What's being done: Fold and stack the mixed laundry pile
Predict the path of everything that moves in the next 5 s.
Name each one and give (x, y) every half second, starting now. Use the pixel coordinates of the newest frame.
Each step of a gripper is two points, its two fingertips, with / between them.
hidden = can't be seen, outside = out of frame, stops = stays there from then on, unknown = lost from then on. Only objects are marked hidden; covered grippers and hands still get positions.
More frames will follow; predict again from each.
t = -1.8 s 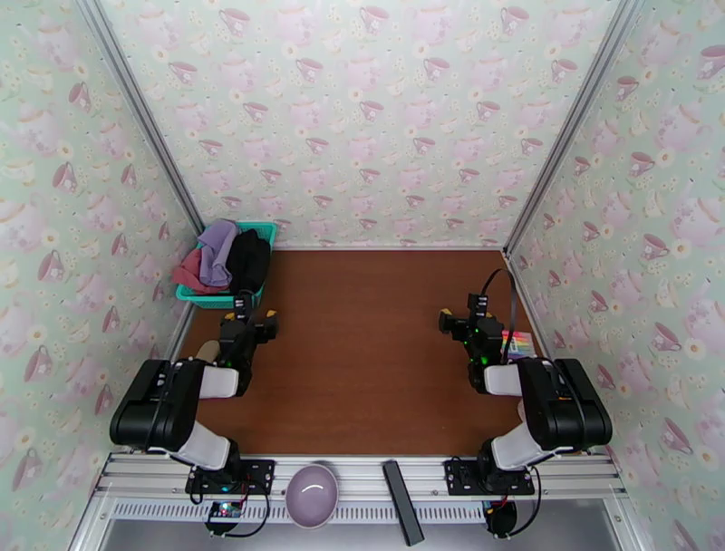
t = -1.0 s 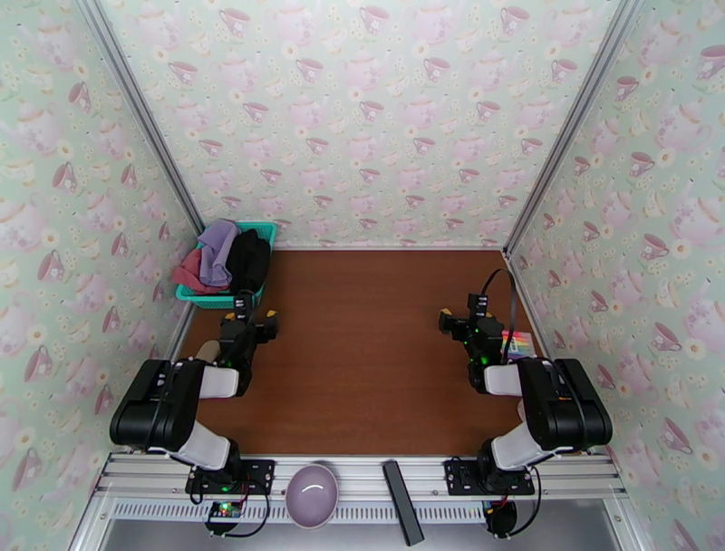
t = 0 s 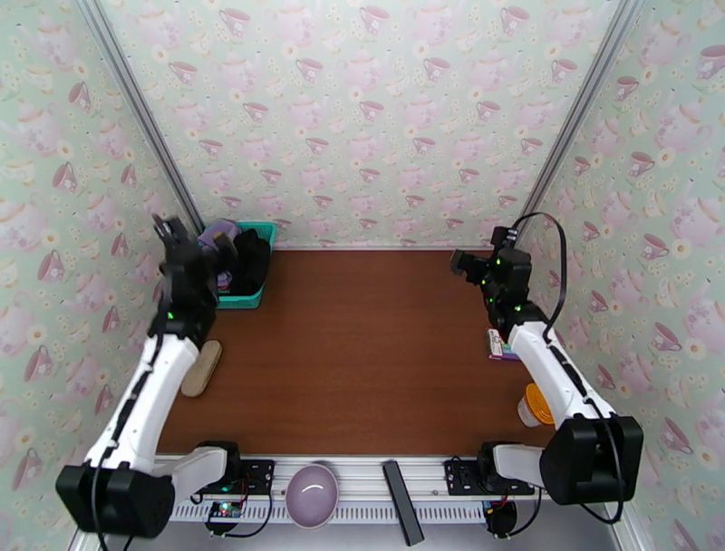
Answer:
purple cloth: (216, 252) (216, 252) (216, 252) (215, 250) (221, 251) (250, 258) (282, 272) (291, 279) (293, 285) stops
left gripper: (190, 252)/(224, 239) (206, 256)/(232, 249) (201, 251)/(219, 245) (202, 245)/(212, 242) (210, 231)/(214, 230) (239, 204)/(244, 204) (277, 220)/(281, 220) (292, 227)/(297, 227) (291, 234)/(296, 234) stops
right gripper: (455, 261)/(491, 270) (424, 283)/(453, 288) (413, 288)/(443, 293) (407, 285)/(435, 289) (392, 285)/(419, 285) (355, 298)/(380, 287) (323, 316)/(348, 293) (322, 302)/(348, 283) (325, 294)/(351, 275) (320, 290)/(344, 271) (324, 287)/(342, 273)

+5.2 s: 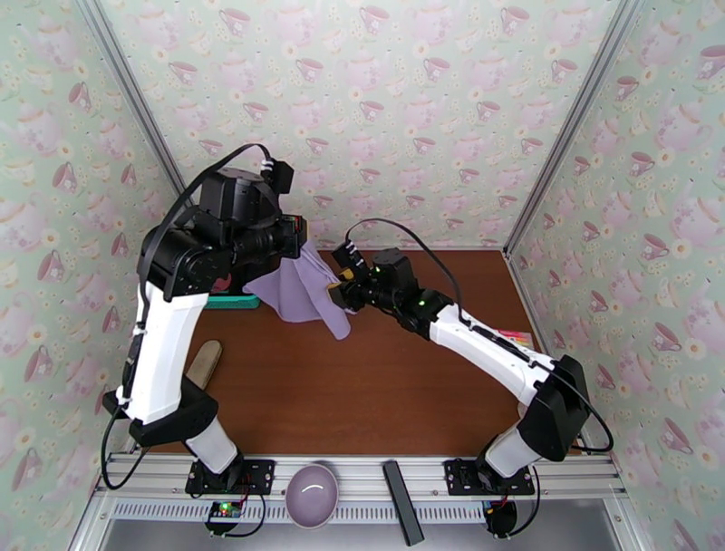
purple cloth: (299, 282) (298, 285) (323, 301) (317, 313) (261, 318) (300, 341) (342, 352) (353, 350) stops
left gripper: (294, 235)/(299, 235) (290, 236)/(294, 236) (289, 240)/(292, 242) (267, 243)/(270, 247) (215, 245)/(219, 248) (294, 270)/(299, 272) (352, 288)/(358, 290) (342, 278)/(358, 281) (314, 283)/(337, 285) (306, 323)/(326, 323) (304, 342)/(324, 341)
right gripper: (327, 287)/(342, 274) (335, 288)/(339, 285) (356, 292)/(359, 288) (347, 302)/(351, 299) (296, 323)/(299, 319) (346, 341)/(350, 338) (391, 348)/(396, 345) (400, 332)/(412, 328) (385, 310)/(402, 307) (369, 301)/(380, 298) (383, 276)/(396, 275)

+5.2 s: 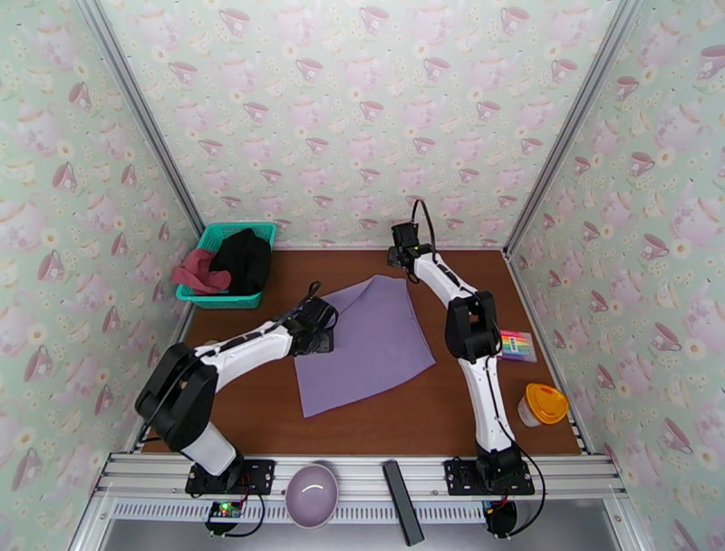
purple cloth: (355, 345) (355, 345) (354, 344) (353, 342) (352, 339) (352, 339) (352, 339) (352, 339) (347, 337) (340, 334) (332, 331)
left gripper: (304, 345)/(324, 344) (316, 329)/(331, 329) (315, 327)/(319, 327) (311, 294)/(316, 294) (296, 299)/(311, 299) (287, 381)/(310, 387) (291, 409)/(313, 418) (299, 411)/(309, 415) (291, 400)/(297, 402) (277, 387)/(281, 387) (262, 373)/(266, 373)
right gripper: (392, 265)/(408, 265) (393, 297)/(410, 297) (391, 313)/(408, 313) (391, 317)/(410, 317) (396, 324)/(415, 324) (403, 333)/(422, 333) (402, 330)/(421, 330) (403, 330)/(422, 330) (395, 345)/(410, 345) (384, 366)/(393, 365) (372, 388)/(376, 385)

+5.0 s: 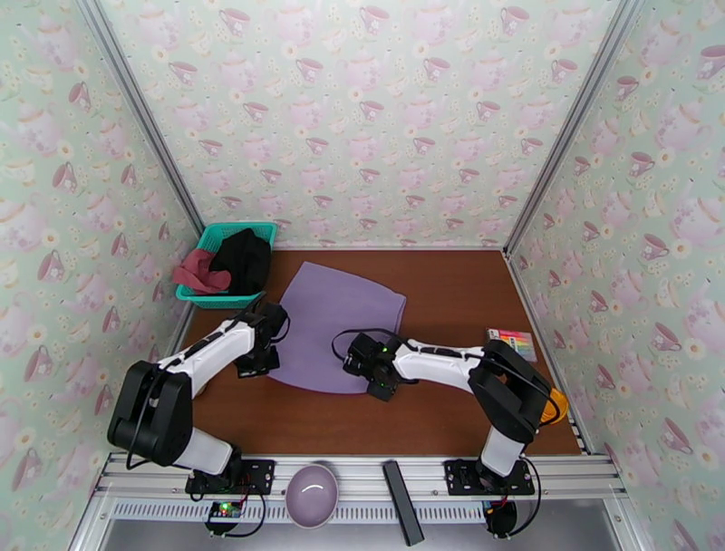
purple cloth: (332, 331) (330, 331) (331, 315) (338, 309) (343, 306) (344, 304) (344, 304) (344, 304) (354, 305) (367, 307) (379, 308)
left gripper: (261, 372)/(265, 372) (260, 366)/(264, 366) (266, 316)/(270, 315) (280, 290)/(285, 289) (291, 278)/(296, 277) (293, 272)/(307, 269) (285, 268)/(307, 264) (288, 290)/(311, 287) (290, 297)/(312, 294) (291, 300)/(314, 298) (335, 310)/(356, 310)
right gripper: (372, 389)/(375, 387) (371, 383)/(374, 381) (387, 349)/(391, 347) (392, 324)/(395, 322) (392, 308)/(395, 307) (392, 293)/(401, 290) (391, 298)/(409, 298) (393, 310)/(409, 315) (404, 315)/(415, 319) (417, 318)/(423, 320) (428, 310)/(432, 311)

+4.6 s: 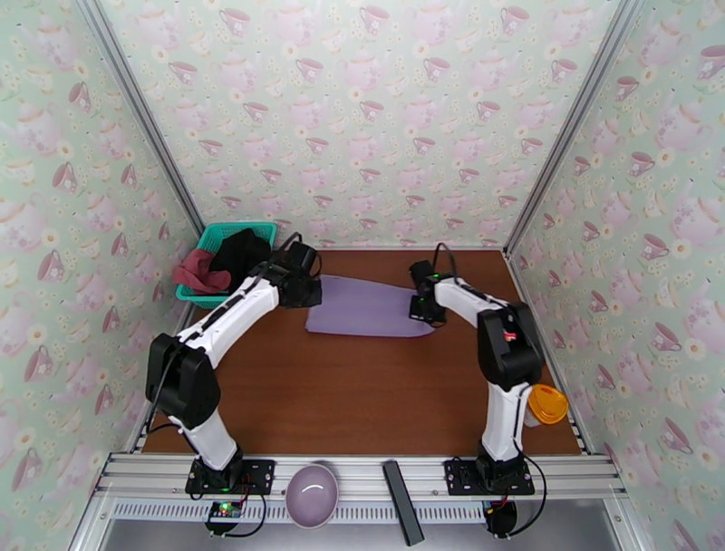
purple cloth: (368, 307) (381, 308) (384, 308) (379, 307) (374, 306) (369, 307) (364, 308) (358, 309) (355, 310) stops
left gripper: (291, 300)/(314, 298) (346, 312)/(367, 313) (354, 313)/(375, 314) (332, 307)/(351, 307) (309, 301)/(328, 299) (302, 302)/(321, 300) (302, 307)/(321, 304) (302, 312)/(322, 309) (301, 311)/(321, 308) stops
right gripper: (419, 319)/(424, 320) (430, 308)/(434, 308) (430, 301)/(435, 301) (425, 296)/(429, 296) (419, 292)/(423, 292) (403, 292)/(407, 292) (379, 296)/(383, 296) (355, 299)/(360, 300) (344, 306)/(351, 307) (342, 315)/(352, 316) (343, 313)/(359, 314)

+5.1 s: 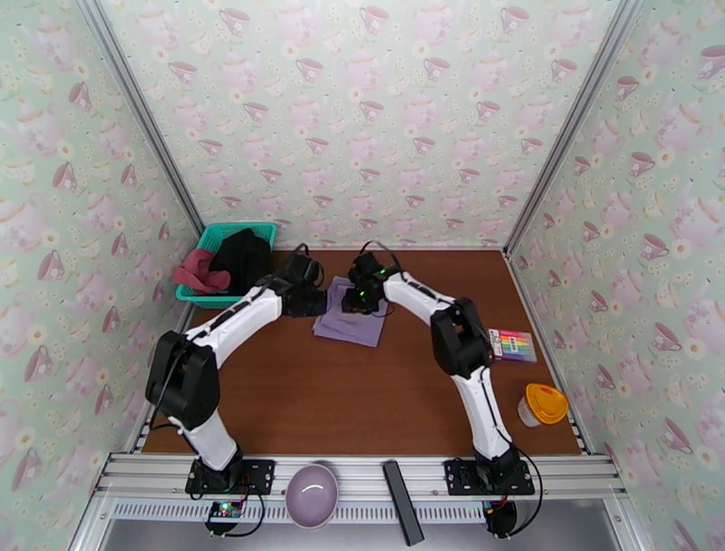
purple cloth: (352, 311) (352, 311) (358, 307) (362, 302) (361, 303) (361, 303) (363, 283) (364, 269) stops
left gripper: (297, 311)/(321, 308) (310, 347)/(332, 345) (316, 321)/(336, 317) (309, 299)/(330, 296) (276, 285)/(299, 279) (266, 316)/(290, 309) (263, 315)/(287, 309) (257, 312)/(281, 306) (247, 306)/(272, 298) (226, 277)/(249, 269) (216, 269)/(237, 260)
right gripper: (344, 308)/(362, 311) (378, 272)/(397, 275) (382, 293)/(399, 297) (392, 306)/(408, 313) (357, 334)/(377, 333) (349, 334)/(369, 333) (350, 310)/(369, 309) (349, 293)/(368, 293) (347, 288)/(366, 289) (348, 298)/(370, 296) (346, 329)/(369, 326)

